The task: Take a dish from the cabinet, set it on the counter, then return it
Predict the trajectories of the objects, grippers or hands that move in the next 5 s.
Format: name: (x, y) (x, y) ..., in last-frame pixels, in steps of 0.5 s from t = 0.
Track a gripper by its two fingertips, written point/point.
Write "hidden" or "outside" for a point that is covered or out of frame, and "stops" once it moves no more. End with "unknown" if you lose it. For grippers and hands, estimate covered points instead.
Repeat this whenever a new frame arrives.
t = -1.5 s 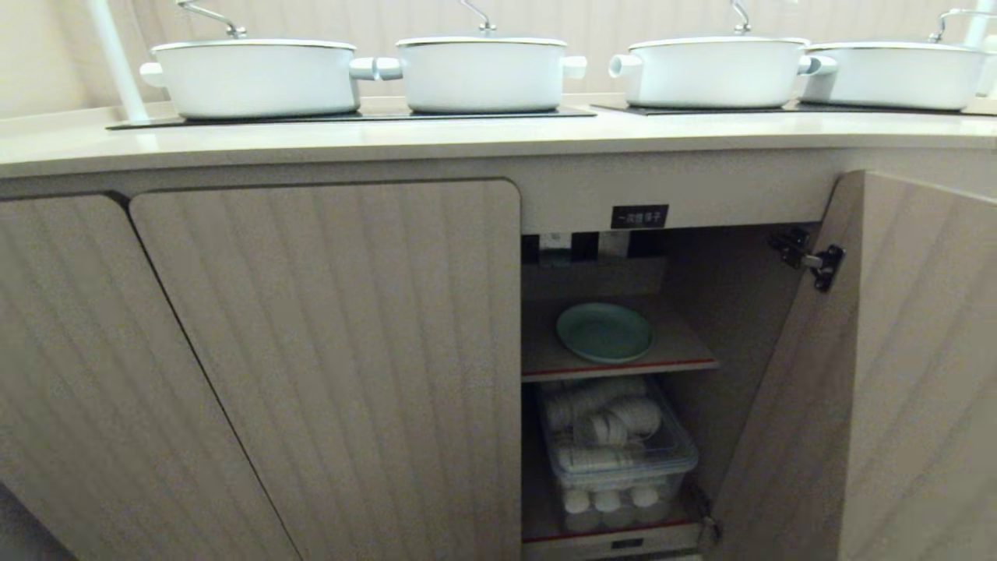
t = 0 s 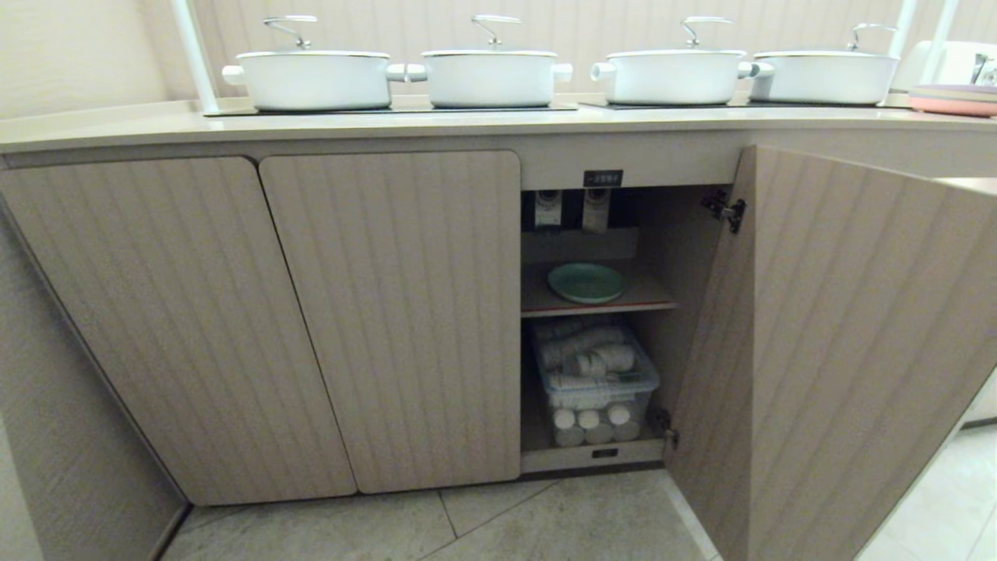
ribbed beige cabinet door: (857, 357) (857, 357) (858, 357) (856, 356) (826, 351) (802, 347) (788, 344) stops

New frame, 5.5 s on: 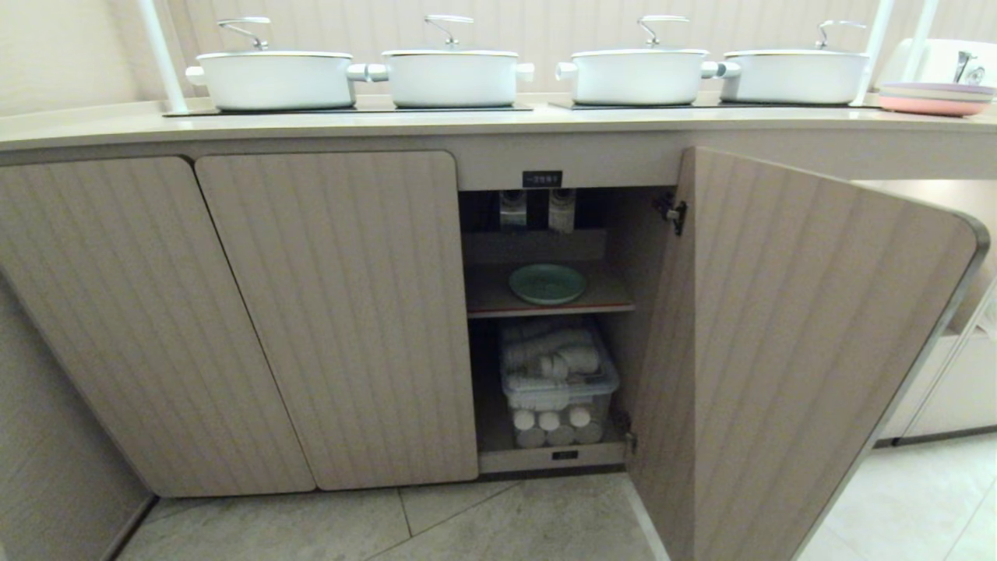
robot's right gripper: outside outside outside outside outside outside (990, 331)/(992, 334) (963, 315)/(965, 318) (924, 308)/(926, 311) (889, 309)/(891, 312) (863, 310)/(864, 313)

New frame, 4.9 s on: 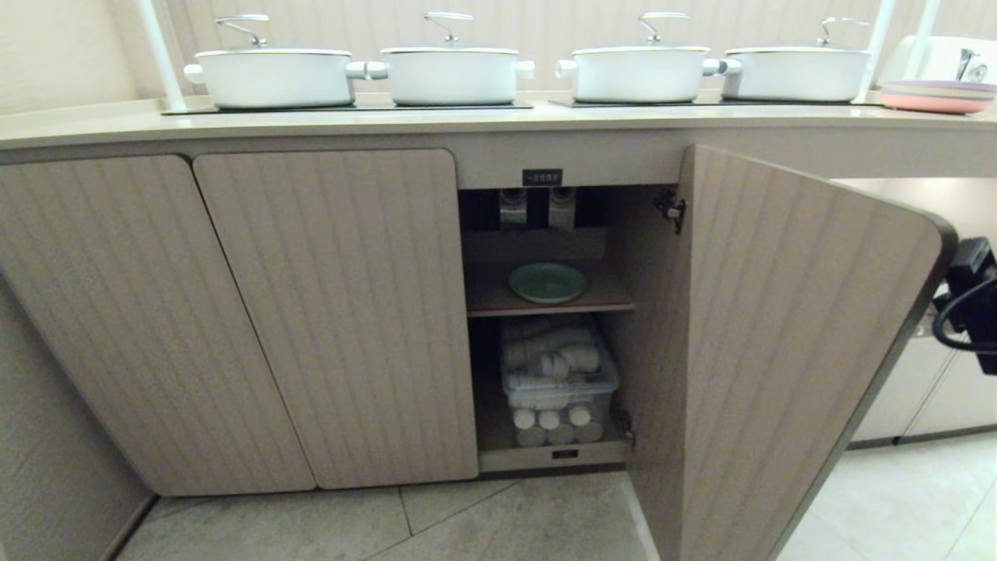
ribbed beige cabinet door: (776, 351) (762, 354) (746, 355) (727, 356) (707, 357) (686, 357) (668, 356) (651, 355) (634, 353) (623, 352) (614, 350)
robot's right gripper: (868, 310)/(869, 312) (832, 314)/(834, 317) (797, 294)/(798, 296) (769, 281)/(770, 284) (746, 276)/(747, 279) (724, 270)/(725, 273) (701, 259)/(702, 262) (681, 263)/(682, 265) (659, 259)/(661, 262) (651, 268)/(653, 270) (630, 258)/(632, 260)

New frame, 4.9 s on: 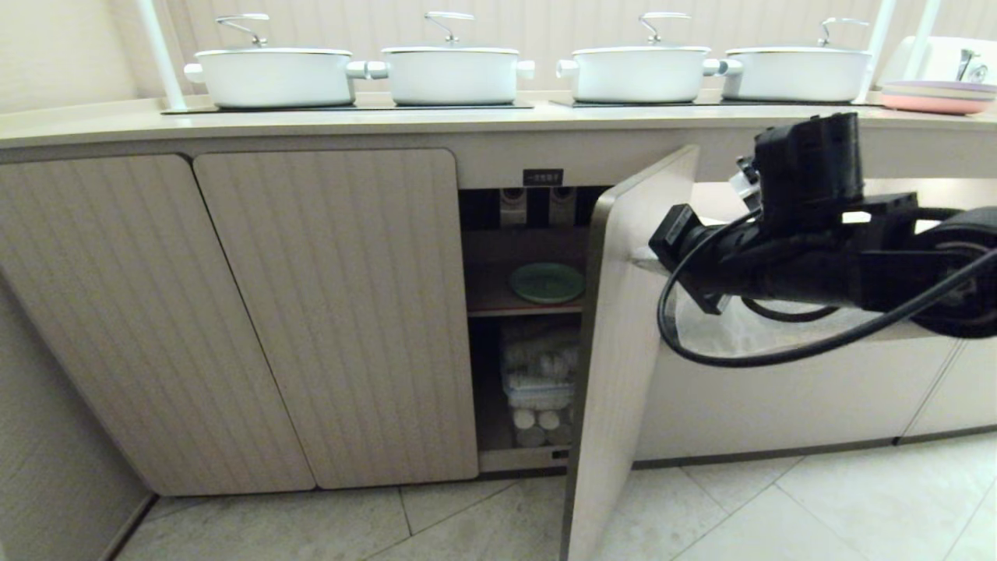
ribbed beige cabinet door: (617, 351) (605, 347) (594, 343) (585, 338) (577, 333) (574, 328) (570, 323) (569, 318) (569, 313) stops
robot's right gripper: (635, 260)/(637, 262) (621, 249)/(623, 251) (611, 234)/(613, 235) (613, 248)/(615, 249) (662, 291)/(665, 292) (741, 368)/(744, 368) (830, 472)/(833, 472) (913, 541)/(917, 541) outside outside outside

